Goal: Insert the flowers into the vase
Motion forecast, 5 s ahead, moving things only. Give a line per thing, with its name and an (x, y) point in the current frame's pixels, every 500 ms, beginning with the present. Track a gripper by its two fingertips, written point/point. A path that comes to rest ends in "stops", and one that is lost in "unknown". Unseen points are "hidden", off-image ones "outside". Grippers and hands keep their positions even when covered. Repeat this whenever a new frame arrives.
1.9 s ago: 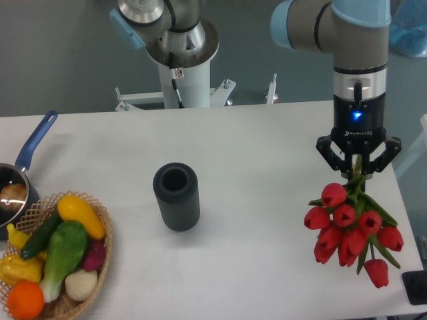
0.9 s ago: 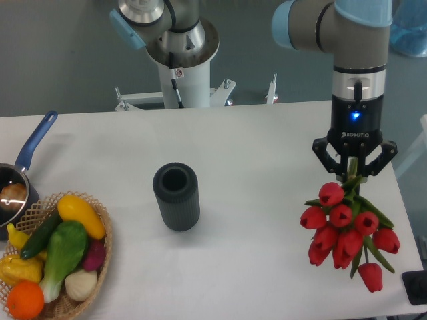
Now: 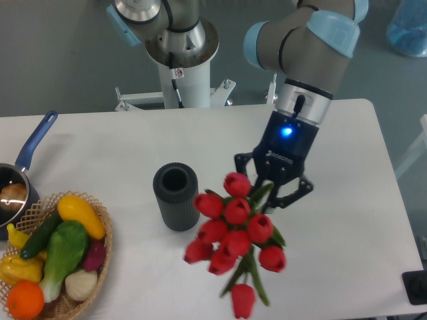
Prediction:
red tulip bouquet: (238, 233) (181, 199) (168, 173) (155, 148) (151, 136) (149, 123) (148, 117) (147, 114) (151, 118) (159, 127) (171, 143)
gripper: (256, 225)/(244, 219) (203, 204)/(191, 197) (182, 187)/(171, 178) (177, 172)/(167, 163) (164, 164)/(154, 154) (163, 159)/(153, 150) (164, 155)/(155, 146) (160, 153)/(151, 143) (162, 154)/(153, 145) (168, 162)/(159, 153) (180, 173)/(170, 163)

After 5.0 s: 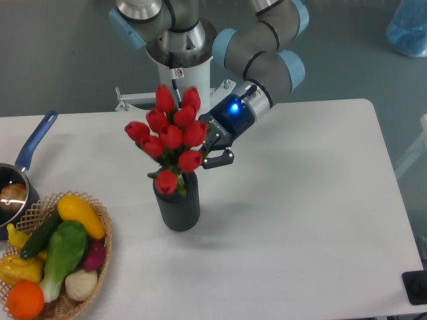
red tulip bouquet: (171, 143) (176, 143) (176, 144) (176, 146) (177, 149) (182, 151) (178, 161) (174, 170) (171, 174) stops
gripper: (180, 173)/(170, 163) (182, 175)/(172, 165) (182, 176)/(172, 166) (182, 177)/(172, 167) (183, 180)/(172, 169) (184, 183)/(172, 170) (187, 185)/(172, 171) (192, 188)/(171, 167) (199, 189)/(170, 161) (201, 187)/(172, 160) (245, 170)/(212, 151)

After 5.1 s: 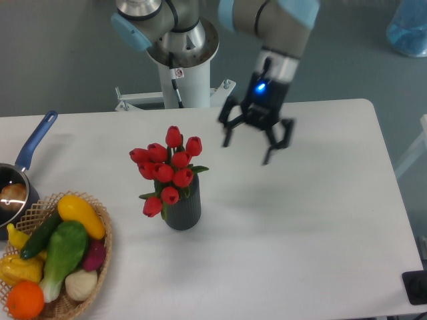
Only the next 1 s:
gripper: (264, 162)/(227, 147) (355, 98)/(308, 100) (381, 73)/(338, 75)

